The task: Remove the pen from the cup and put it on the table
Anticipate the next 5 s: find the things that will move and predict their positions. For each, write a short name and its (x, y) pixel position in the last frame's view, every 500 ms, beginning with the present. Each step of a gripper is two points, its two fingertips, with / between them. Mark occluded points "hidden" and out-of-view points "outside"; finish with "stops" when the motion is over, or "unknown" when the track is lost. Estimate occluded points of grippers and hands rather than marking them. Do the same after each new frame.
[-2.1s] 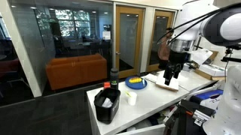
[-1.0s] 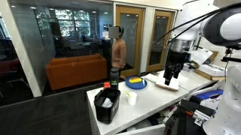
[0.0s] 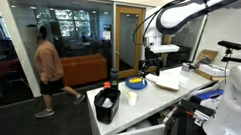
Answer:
gripper: (157, 75)/(145, 77) (146, 77)/(133, 77) (142, 80)/(129, 78) (136, 81)/(125, 78) (134, 83)/(125, 79) (133, 85)/(126, 81) (133, 87)/(127, 83) (133, 88)/(127, 83) (133, 88)/(127, 84) (131, 93)/(126, 89) (131, 95)/(126, 90)

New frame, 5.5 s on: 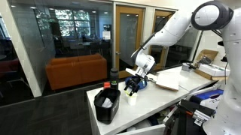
yellow-green pen: (130, 96) (130, 96) (129, 95) (129, 94) (129, 85) (134, 82) (140, 83) (143, 84) (144, 84) (145, 84) (147, 86)
gripper: (131, 96)/(126, 91) (128, 97)/(125, 93) (126, 96)/(125, 95) (125, 94)/(124, 93) (124, 84)/(123, 83) (130, 79)/(129, 78) (137, 84)/(136, 84) (140, 86)/(139, 85) (141, 86)/(140, 85) (144, 86)/(142, 86) (146, 89)/(145, 89)

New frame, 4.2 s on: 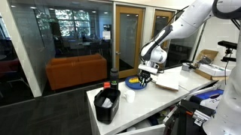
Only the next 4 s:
yellow-green pen: (144, 84) (146, 85) (147, 87) (148, 90) (148, 92) (147, 93) stops
gripper: (142, 86)/(141, 86) (145, 87)/(143, 87) (148, 90)/(146, 90) (149, 92)/(148, 92) (149, 94)/(148, 94) (149, 94)/(147, 94) (151, 94)/(144, 95) (150, 88)/(141, 90) (150, 83)/(143, 86)

